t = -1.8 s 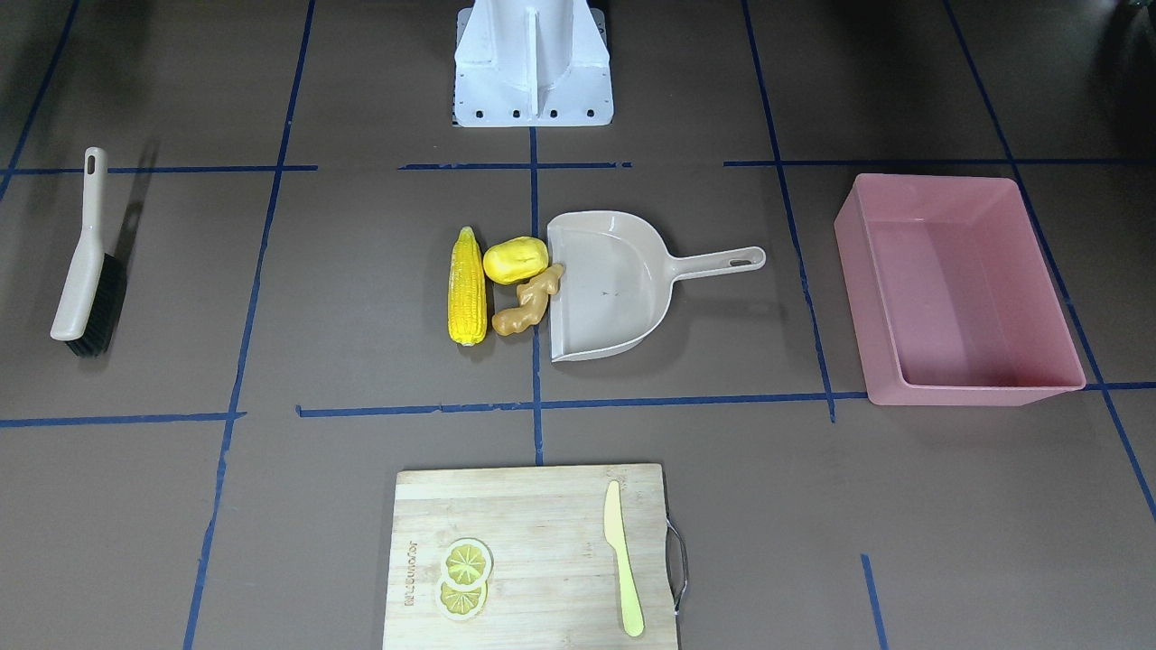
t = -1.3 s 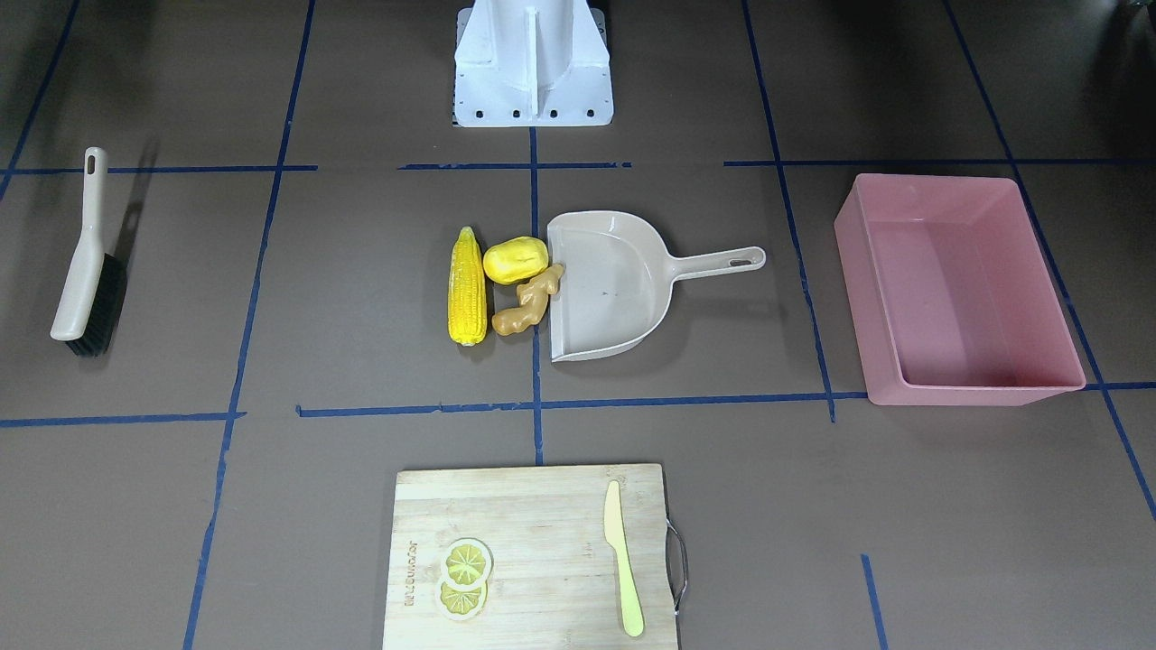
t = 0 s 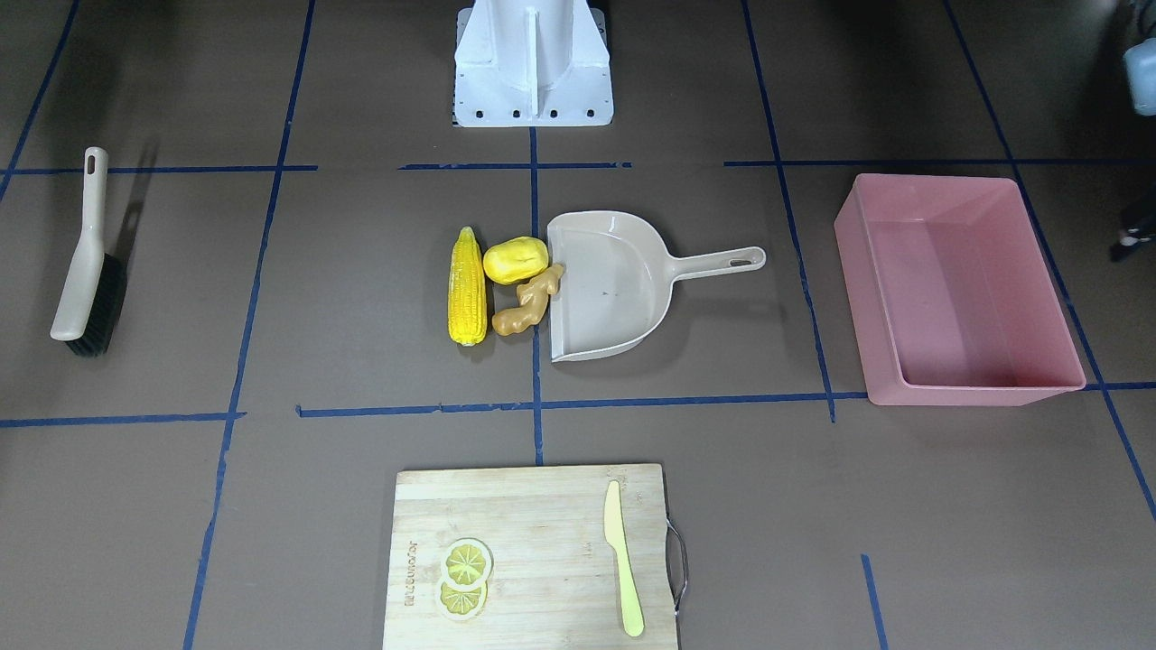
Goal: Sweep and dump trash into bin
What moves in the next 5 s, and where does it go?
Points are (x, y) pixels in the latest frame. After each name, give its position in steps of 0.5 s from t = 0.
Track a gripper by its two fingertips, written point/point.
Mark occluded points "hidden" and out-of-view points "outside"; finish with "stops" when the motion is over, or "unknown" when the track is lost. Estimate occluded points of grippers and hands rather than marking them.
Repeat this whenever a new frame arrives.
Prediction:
white brush with black bristles: (89, 269) (89, 269) (89, 269) (89, 269) (98, 268) (127, 263) (155, 259) (190, 257) (246, 259) (302, 261) (343, 263)
robot's left gripper: outside/(1116, 256) (969, 311)/(910, 268) (844, 321)/(792, 274) (827, 323)/(776, 276) (822, 324)/(771, 277) (815, 322)/(765, 275) (788, 316)/(749, 263) (752, 306)/(730, 249) (717, 300)/(700, 246) (712, 296)/(698, 248) (713, 290)/(708, 269)
robot's right gripper: outside outside (69, 184)/(1, 196) (123, 190)/(60, 191) (148, 199)/(87, 199) (139, 203)/(94, 202) (145, 196)/(128, 197) (218, 182)/(202, 186) (277, 182)/(261, 187) (333, 189)/(316, 193) (349, 189)/(332, 193)

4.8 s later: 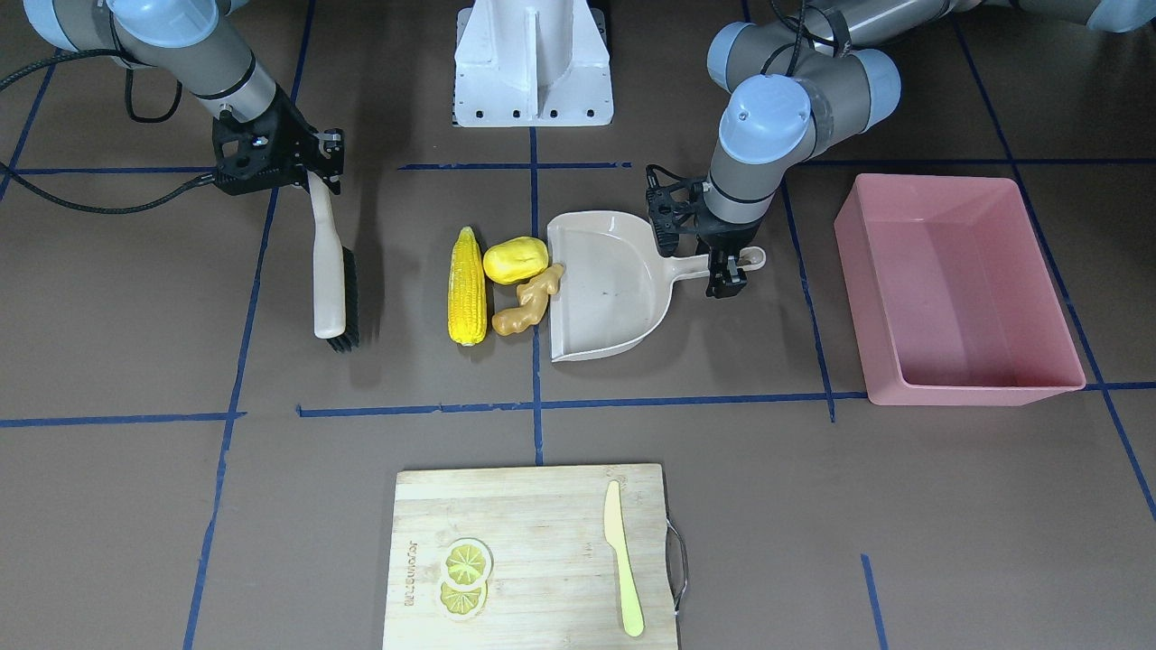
white brush with black bristles: (332, 262) (355, 265) (379, 267) (411, 263) (443, 259) (475, 255) (478, 255) (479, 256) (375, 265) (270, 274) (184, 268)
white dustpan: (618, 282) (622, 288) (626, 294) (612, 293) (597, 292) (582, 291) (570, 291) (558, 291) (575, 300) (595, 309) (765, 317)
yellow corn cob: (466, 289) (466, 288) (466, 287) (481, 285) (495, 284) (509, 282) (518, 278) (527, 274) (544, 282) (563, 289) (722, 302)
yellow toy potato: (515, 260) (515, 265) (515, 269) (527, 262) (540, 256) (552, 249) (558, 253) (563, 256) (577, 260) (593, 264) (743, 267)
ginger root: (529, 303) (534, 308) (539, 312) (548, 307) (557, 302) (567, 296) (570, 307) (573, 319) (596, 328) (622, 336) (798, 337)
robot's left gripper: (715, 294)/(704, 256) (717, 294)/(714, 275) (720, 298)/(717, 279) (714, 298)/(711, 280) (702, 299)/(699, 281) (676, 293)/(673, 276) (658, 294)/(654, 276) (652, 294)/(648, 277) (650, 296)/(645, 278) (704, 298)/(694, 279) (855, 291)/(838, 273)
robot's right gripper: (342, 188)/(325, 192) (362, 189)/(345, 193) (392, 194)/(375, 197) (422, 180)/(406, 183) (453, 172)/(437, 175) (484, 175)/(468, 178) (501, 173)/(485, 176) (492, 178)/(476, 181) (453, 190)/(435, 192) (312, 188)/(293, 188) (211, 186)/(192, 185)

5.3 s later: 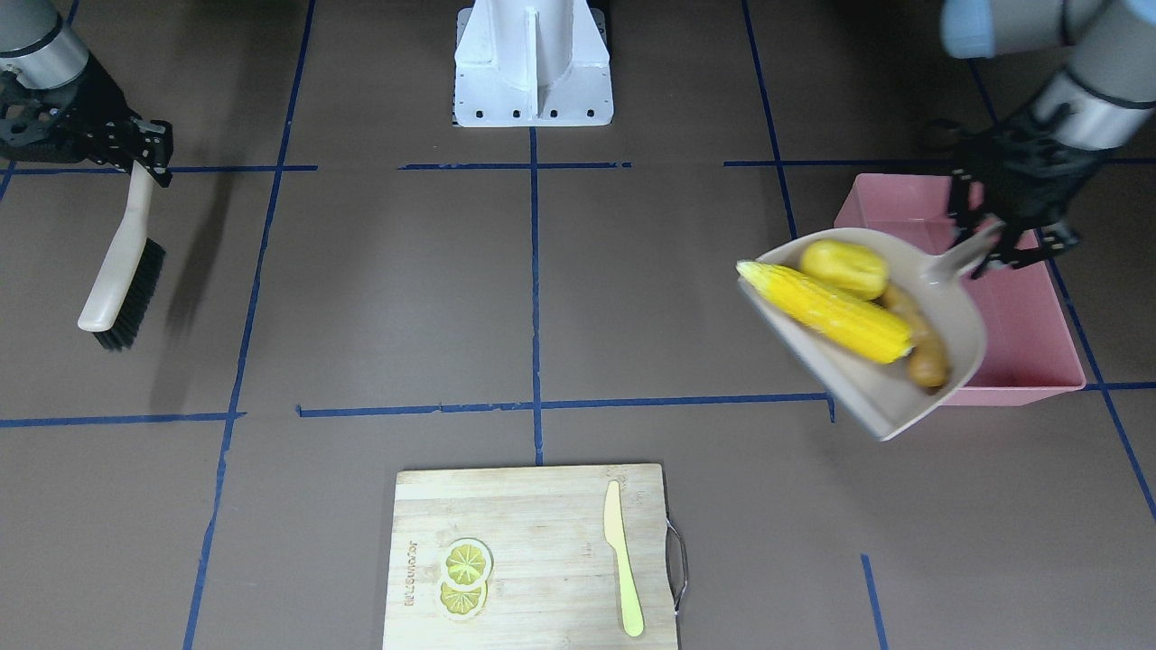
white brush with black bristles: (126, 264) (113, 264) (99, 265) (98, 267) (102, 269) (109, 272) (117, 276) (126, 289) (136, 302) stops
white dustpan: (878, 323) (987, 308) (1097, 293) (1132, 282) (1138, 273) (1092, 282) (1033, 288) (863, 266) (692, 243) (643, 245) (620, 249)
yellow corn cob: (829, 311) (945, 295) (1061, 280) (1019, 301) (931, 332) (913, 334) (898, 336) stops
yellow toy potato: (844, 269) (963, 256) (1083, 243) (1056, 248) (983, 259) (942, 264) (905, 269) stops
ginger root: (916, 338) hidden hidden hidden (1007, 292) (974, 308) (945, 323) stops
robot's left gripper: (981, 275)/(960, 257) (1132, 254)/(1110, 236) outside outside outside outside outside (932, 271)/(924, 250) (777, 244)/(774, 225) (722, 242)/(720, 224) (710, 247)/(707, 230)
robot's right gripper: (173, 185)/(154, 184) (148, 189)/(131, 189) (143, 191)/(125, 191) (145, 194)/(128, 193) (150, 195)/(133, 195) (155, 196)/(138, 197) (163, 200)/(146, 201) (180, 212)/(163, 213) (185, 226)/(168, 227) stops

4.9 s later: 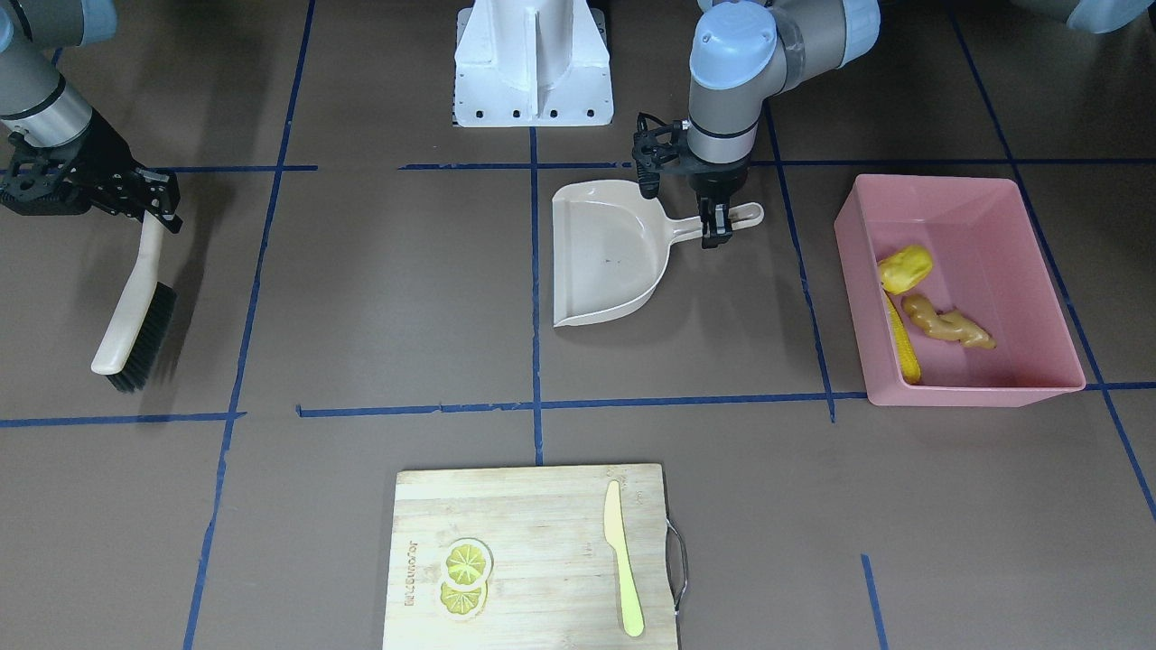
white brush with black bristles: (139, 305) (135, 300) (130, 295) (117, 288) (92, 280) (67, 271) (53, 266) stops
robot's left gripper: (711, 246)/(708, 229) (708, 251)/(704, 226) (737, 257)/(724, 208) (870, 278)/(834, 230) (936, 295)/(890, 247) (937, 293)/(890, 245) (936, 292)/(889, 245) (935, 293)/(889, 245) (986, 293)/(930, 247) outside/(1129, 253) outside
robot's right gripper: (185, 230)/(169, 231) (187, 231)/(170, 231) (185, 229)/(169, 230) (160, 202)/(143, 202) (123, 180)/(106, 180) (91, 190)/(74, 191) (90, 198)/(72, 198) (98, 204)/(64, 205) (76, 195)/(14, 198) outside outside

